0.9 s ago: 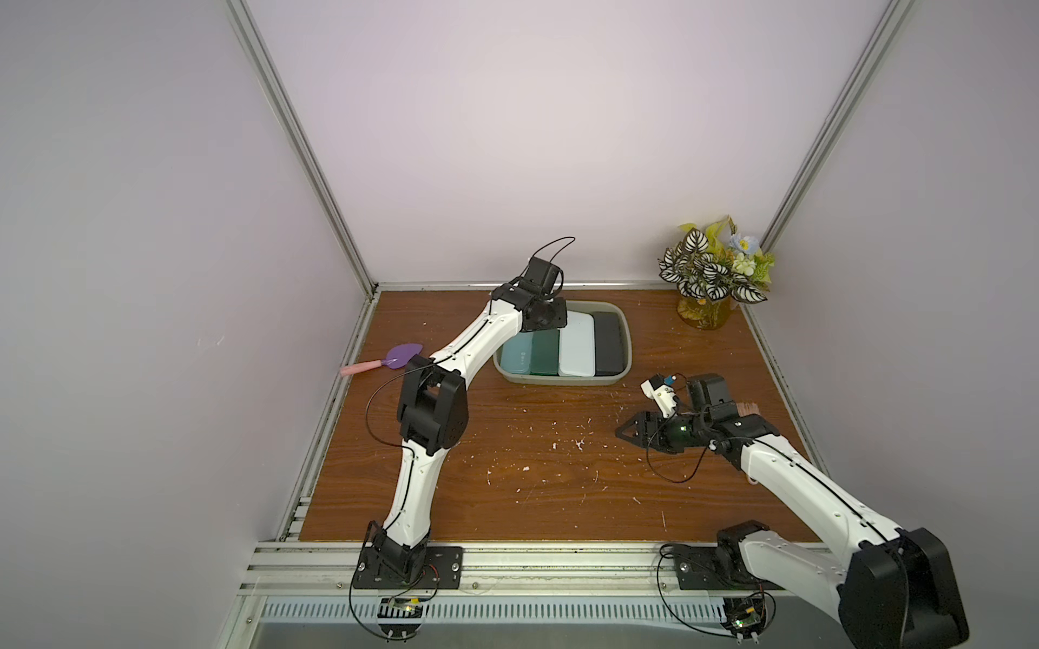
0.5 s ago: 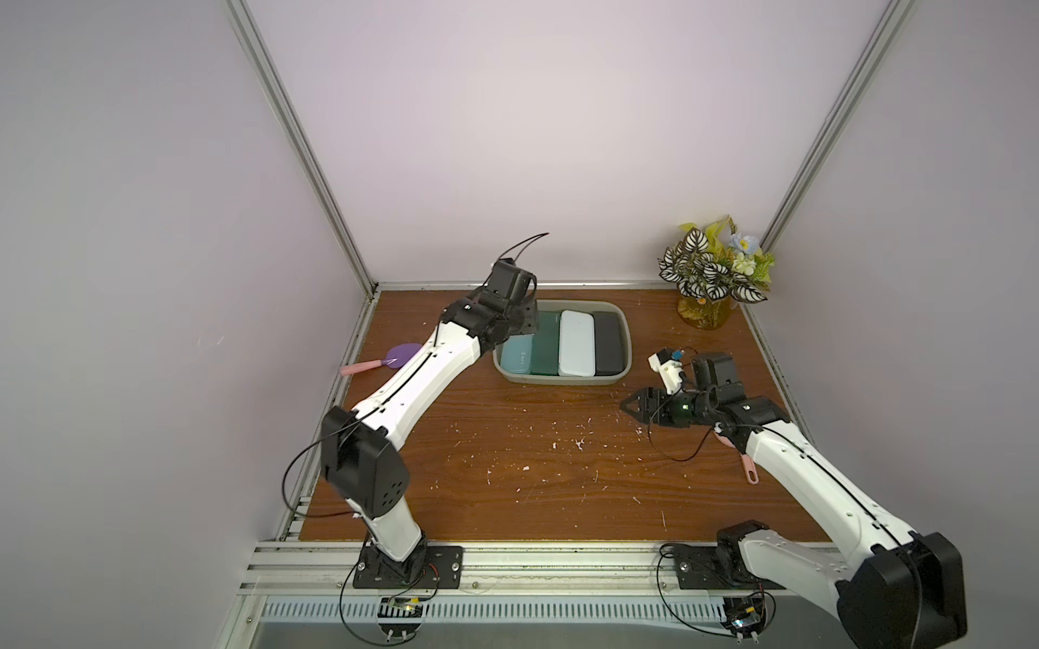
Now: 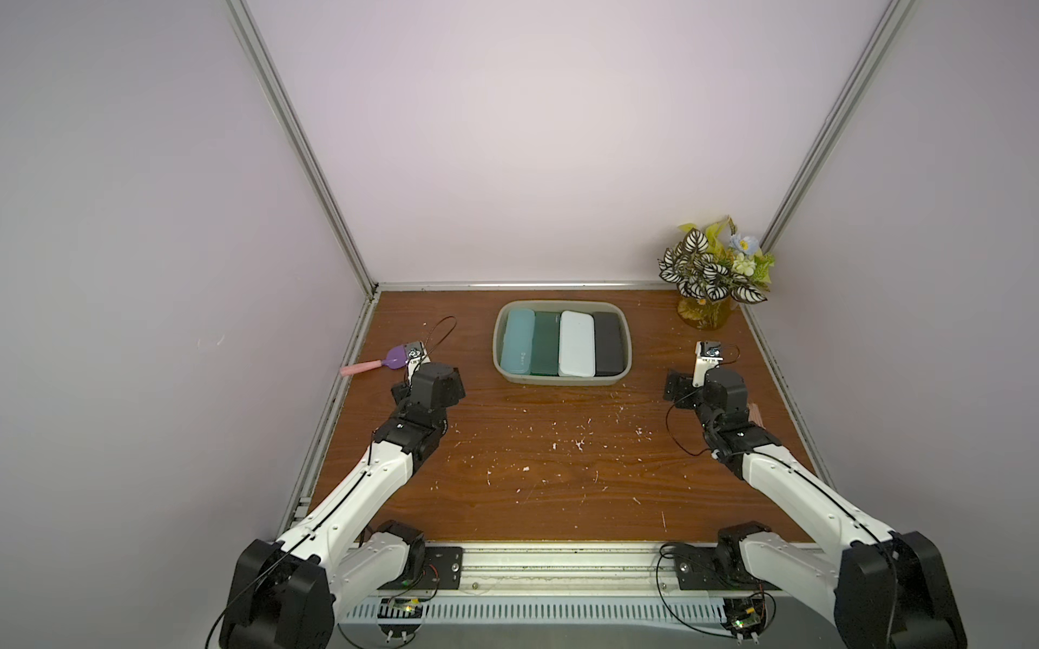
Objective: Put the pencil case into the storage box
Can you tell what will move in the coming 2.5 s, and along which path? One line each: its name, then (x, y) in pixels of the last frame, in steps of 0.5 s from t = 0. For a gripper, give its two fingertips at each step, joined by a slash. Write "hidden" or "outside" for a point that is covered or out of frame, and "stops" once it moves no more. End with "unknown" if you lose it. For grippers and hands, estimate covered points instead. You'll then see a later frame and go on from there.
robot's left gripper: (409, 380)/(446, 368) (396, 389)/(435, 373) (391, 392)/(431, 380) (394, 403)/(434, 395) (393, 394)/(434, 385) (396, 382)/(436, 374)
robot's right gripper: (667, 370)/(707, 372) (683, 381)/(724, 387) stops

